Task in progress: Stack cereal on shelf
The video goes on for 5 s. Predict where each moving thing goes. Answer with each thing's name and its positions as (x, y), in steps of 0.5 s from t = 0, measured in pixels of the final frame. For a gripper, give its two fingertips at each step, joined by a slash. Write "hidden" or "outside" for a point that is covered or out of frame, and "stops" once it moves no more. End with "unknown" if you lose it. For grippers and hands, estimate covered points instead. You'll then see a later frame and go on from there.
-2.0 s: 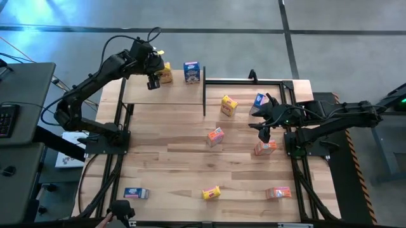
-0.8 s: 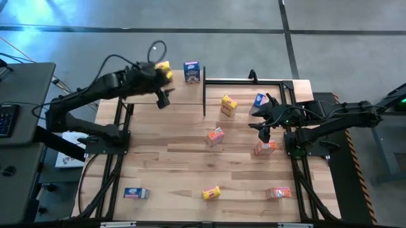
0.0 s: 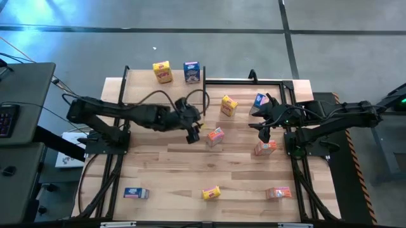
orange and pink cereal box: (215, 137) (215, 137) (215, 137) (215, 137) (215, 137) (215, 137) (213, 136) (207, 134) (198, 130) (181, 119) (165, 104)
robot's left gripper: (200, 113)/(203, 123) (207, 121)/(211, 134) (211, 125)/(215, 137) (214, 128)/(217, 141) (214, 127)/(218, 140) (213, 128)/(216, 138) (213, 131)/(215, 138) (207, 130)/(208, 136) (196, 124)/(197, 130) (178, 112)/(179, 119) (161, 97)/(163, 104)

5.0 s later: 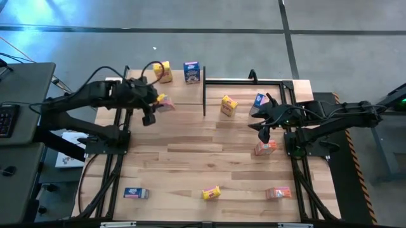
orange and pink cereal box: (165, 104) (149, 81) (142, 74) (139, 70) (141, 73) stops
robot's left gripper: (161, 97)/(163, 104) (148, 78)/(150, 85) (137, 64)/(140, 70) (138, 66)/(140, 73) (139, 68)/(141, 74) (140, 68)/(142, 74) (138, 66)/(142, 73) (137, 60)/(142, 68) (134, 62)/(140, 70) (132, 77)/(139, 84) (134, 79)/(141, 86)

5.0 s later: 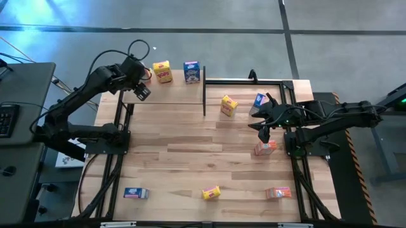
robot's left gripper: (134, 79)/(141, 86) (135, 79)/(142, 85) (134, 75)/(141, 82) (135, 77)/(143, 83) (149, 88)/(155, 96) (157, 102)/(162, 110) (163, 112)/(167, 120) (170, 115)/(174, 124) stops
robot's right gripper: (248, 125)/(251, 117) (248, 125)/(251, 117) (248, 125)/(251, 117) (248, 125)/(251, 117) (248, 125)/(251, 117) (248, 125)/(251, 117) (248, 125)/(251, 117) (241, 114)/(245, 105) (244, 91)/(249, 81) (242, 79)/(248, 71) (238, 84)/(244, 78)

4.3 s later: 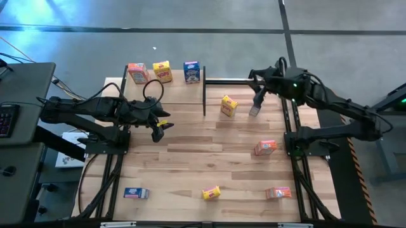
robot's right gripper: (245, 80)/(251, 72) (241, 78)/(247, 71) (234, 90)/(240, 84) (232, 97)/(238, 92) (230, 103)/(235, 97) (229, 105)/(233, 99) (229, 105)/(234, 98) (228, 106)/(233, 99) (229, 107)/(233, 101) stops

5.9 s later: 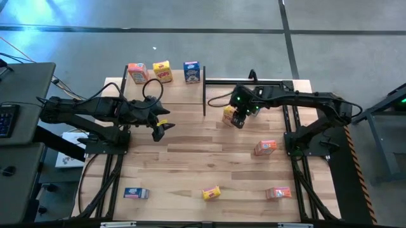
yellow cereal box: (230, 116) (228, 133) (223, 138) (217, 135) (215, 137) (213, 141) (210, 143) (207, 143) (202, 142) stops
robot's left gripper: (170, 112)/(175, 124) (177, 117)/(180, 129) (182, 117)/(185, 129) (185, 113)/(187, 124) (184, 108)/(186, 120) (189, 116)/(191, 128) (194, 124)/(195, 135) (199, 129)/(199, 142) stops
robot's right gripper: (233, 117)/(235, 112) (232, 132)/(233, 128) (227, 137)/(228, 132) (222, 134)/(223, 128) (220, 133)/(220, 127) (217, 139)/(217, 134) (214, 143)/(214, 138) (210, 142)/(210, 136) (207, 142)/(207, 136) stops

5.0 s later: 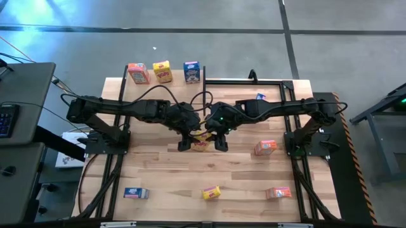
yellow cereal box: (201, 141) (200, 141) (200, 141) (200, 141) (198, 136) (193, 126) (185, 115) (174, 104) (169, 96) (165, 90) (164, 87)
robot's left gripper: (200, 130)/(200, 141) (200, 132)/(200, 139) (200, 133)/(200, 139) (200, 133)/(200, 139) (199, 131)/(199, 137) (193, 118)/(193, 124) (182, 104)/(182, 111) (170, 96)/(170, 102) (165, 89)/(166, 96) (160, 82)/(162, 88) (158, 80)/(160, 85)
robot's right gripper: (206, 140)/(206, 134) (206, 140)/(206, 134) (206, 140)/(206, 134) (206, 141)/(206, 132) (209, 141)/(208, 131) (218, 132)/(217, 121) (237, 130)/(235, 118) (244, 133)/(243, 122) (246, 139)/(244, 129) (250, 143)/(247, 133) (250, 146)/(248, 136)

